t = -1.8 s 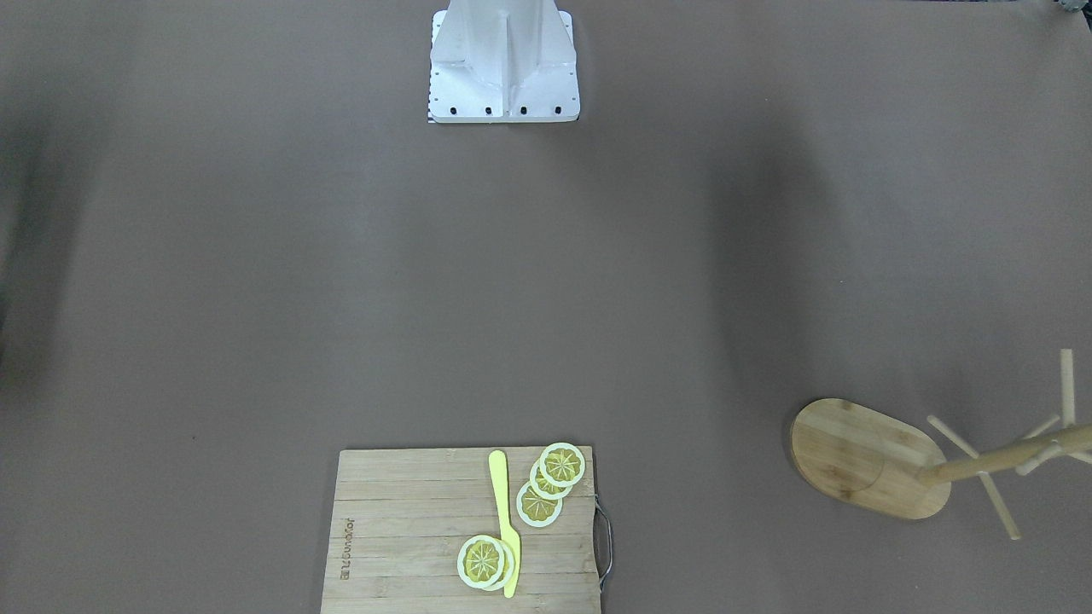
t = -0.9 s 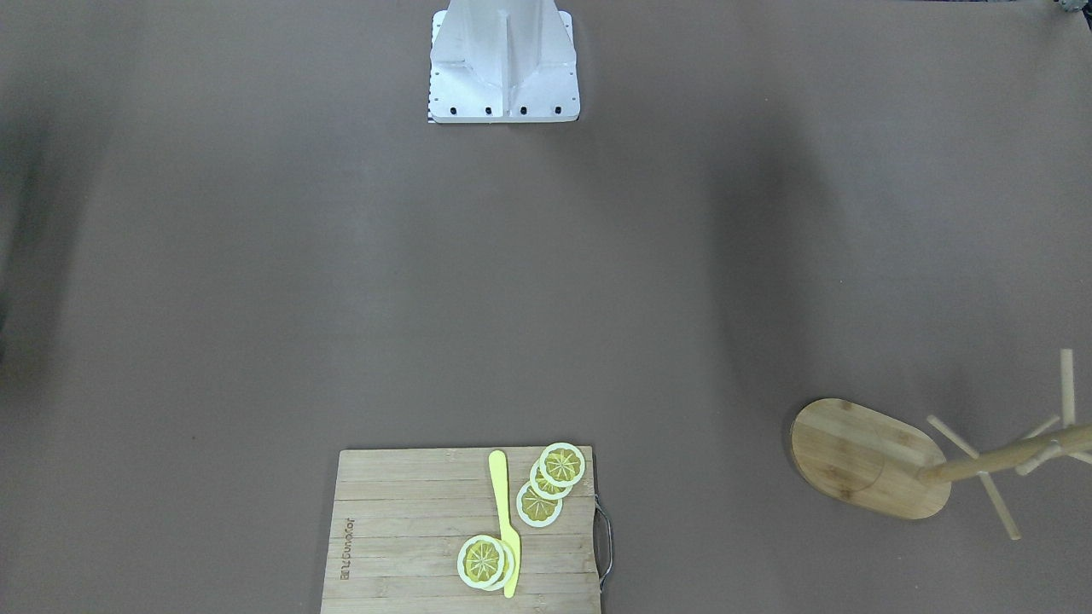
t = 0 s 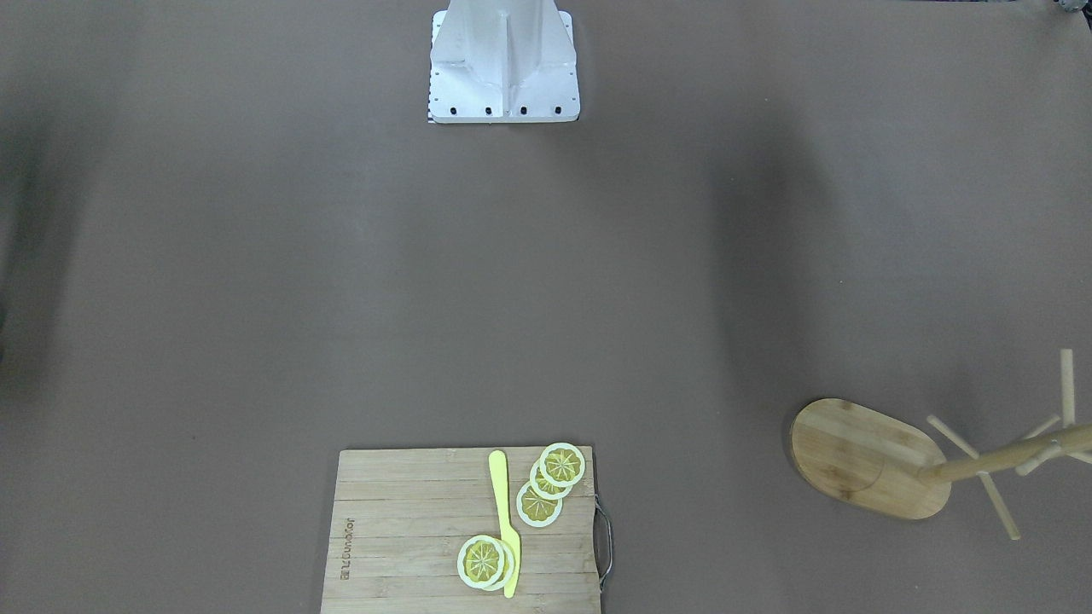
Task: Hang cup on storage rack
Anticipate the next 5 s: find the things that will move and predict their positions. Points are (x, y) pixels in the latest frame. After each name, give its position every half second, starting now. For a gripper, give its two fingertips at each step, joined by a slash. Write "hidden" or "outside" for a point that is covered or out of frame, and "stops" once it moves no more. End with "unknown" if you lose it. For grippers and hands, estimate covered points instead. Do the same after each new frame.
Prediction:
blue mug: hidden hidden hidden hidden hidden hidden (12, 421) (267, 358) (512, 299) (519, 301) (526, 304)
robot's right gripper: outside outside outside outside outside outside outside (283, 360)/(280, 361) (474, 297)/(471, 299) (492, 298)/(490, 299) (502, 292)/(489, 298)

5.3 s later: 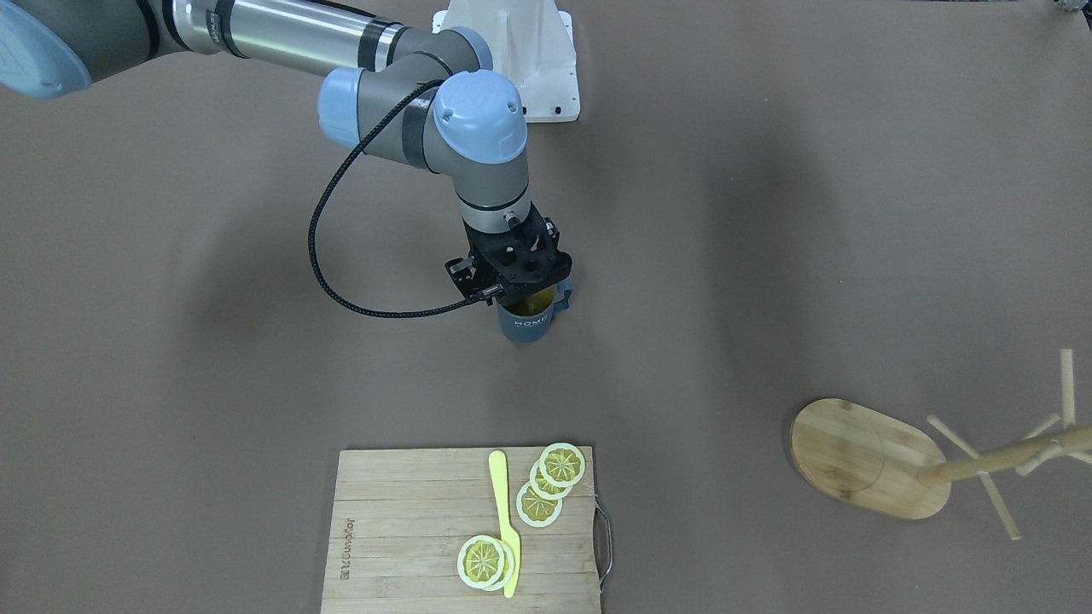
robot's left gripper: outside outside/(1064, 165) (950, 235)/(893, 179) (755, 314)/(707, 263) (668, 318)/(633, 269) (607, 300)/(577, 253) (572, 301)/(542, 256) (564, 304)/(540, 266) (560, 306)/(546, 287) (555, 302)/(546, 292) (541, 282)/(531, 271)
robot's right gripper: (521, 278)/(486, 296) (510, 267)/(444, 294) (316, 328)/(242, 337) (163, 377)/(89, 368) (143, 386)/(69, 373) stops

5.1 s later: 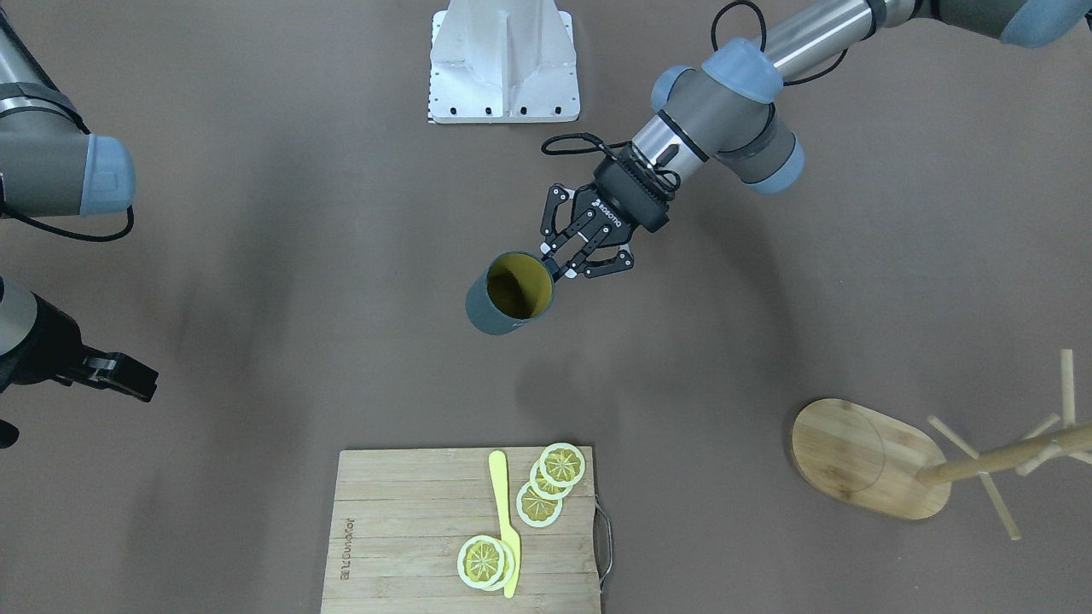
blue mug: (510, 293) (615, 349) (720, 404) (825, 391) (911, 378) (930, 400) (944, 421) (969, 435) (987, 446) (992, 452) (996, 452)
robot's left gripper: (546, 284)/(535, 273) (612, 315)/(600, 306) (723, 363)/(718, 356) (809, 353)/(814, 347) (884, 336)/(897, 330) (898, 353)/(914, 347) (897, 382)/(913, 377) (927, 392)/(946, 388) (940, 401)/(959, 398) (945, 409)/(964, 405) (950, 410)/(969, 407)
robot's right gripper: (148, 392)/(74, 379) (154, 388)/(79, 375) (159, 387)/(85, 376) (167, 388)/(92, 376) (186, 384)/(111, 372) (200, 379)/(126, 367) (203, 379)/(129, 366) (209, 379)/(135, 366) (214, 378)/(139, 365) (220, 376)/(145, 363) (225, 375)/(151, 362)

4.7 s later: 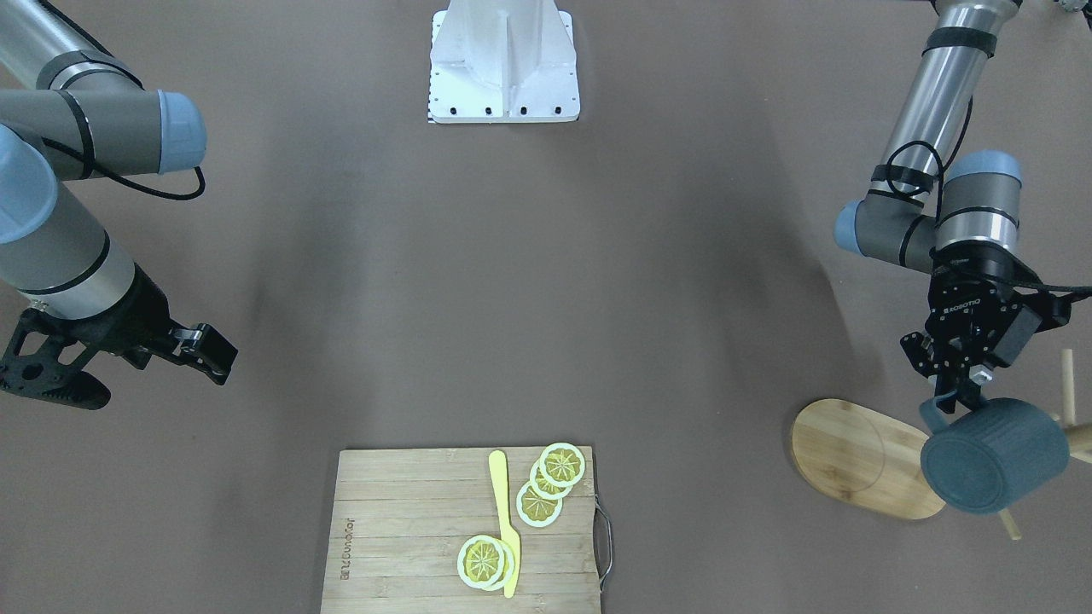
blue mug: (993, 454) (997, 452) (1000, 449) (1000, 446) (1004, 466) stops
robot's left gripper: (946, 410)/(965, 407) (953, 409)/(972, 407) (957, 406)/(976, 404) (958, 403)/(979, 401) (939, 400)/(997, 394) (936, 371)/(1023, 358) (962, 320)/(1055, 298) (995, 267)/(1078, 219) (1058, 272)/outside outside outside
robot's right gripper: (222, 375)/(148, 363) (226, 375)/(153, 362) (229, 374)/(155, 362) (230, 373)/(156, 361) (229, 374)/(155, 361) (224, 373)/(150, 361) (195, 371)/(123, 357) (86, 367)/(8, 354) outside outside outside

